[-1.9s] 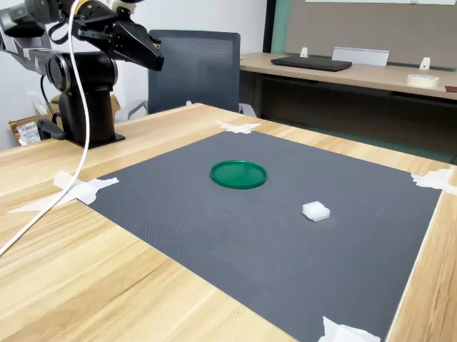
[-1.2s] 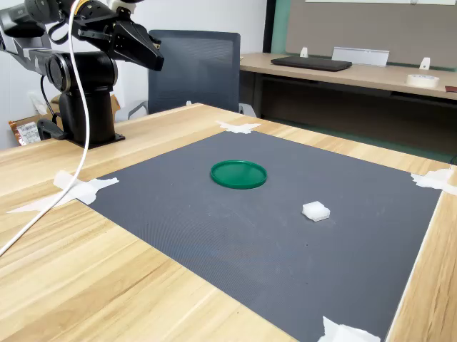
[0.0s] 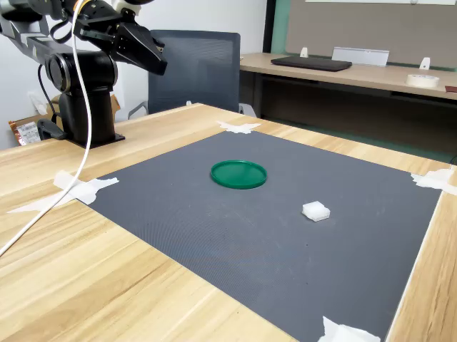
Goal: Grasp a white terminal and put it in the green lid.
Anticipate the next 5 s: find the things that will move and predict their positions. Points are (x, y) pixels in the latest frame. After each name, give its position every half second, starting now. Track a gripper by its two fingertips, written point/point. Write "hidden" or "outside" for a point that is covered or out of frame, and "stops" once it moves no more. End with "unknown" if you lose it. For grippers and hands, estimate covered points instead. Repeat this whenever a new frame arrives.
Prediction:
black robot gripper: (162, 69)/(164, 72) (174, 68)/(176, 71) (208, 60)/(211, 62) (241, 68)/(244, 71) (276, 80)/(280, 81) (311, 64)/(316, 64) (298, 95)/(306, 96) (305, 103)/(326, 105) (316, 112)/(347, 121) (308, 142)/(337, 162) (295, 177)/(323, 203)

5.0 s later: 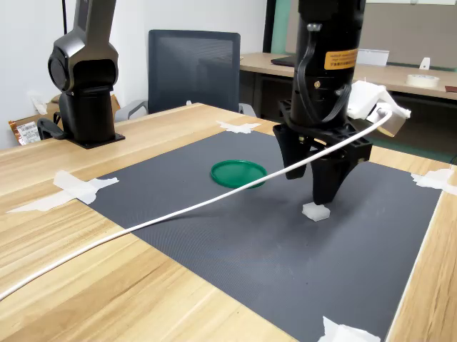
white terminal block: (316, 211) (316, 211) (314, 207) (304, 134) (256, 110) (236, 118) (239, 137) (240, 143) (239, 156) (240, 165) (242, 175)
black robot gripper: (295, 177)/(323, 203) (297, 197)/(326, 223) (303, 205)/(322, 220) (296, 136)/(311, 142) (249, 113)/(260, 117) (228, 120)/(239, 125) (231, 138)/(243, 143) (232, 145)/(243, 150) (230, 148)/(243, 154) (243, 105)/(255, 109) (257, 63)/(267, 64)

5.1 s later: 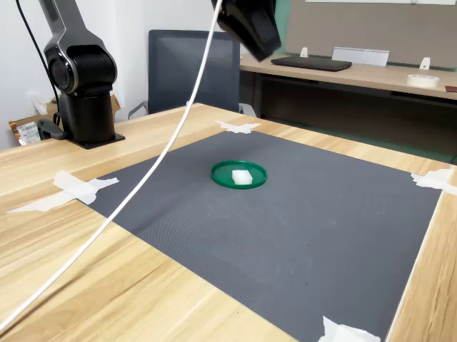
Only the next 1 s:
black robot gripper: (259, 54)/(270, 55) outside (159, 1)/(161, 3)

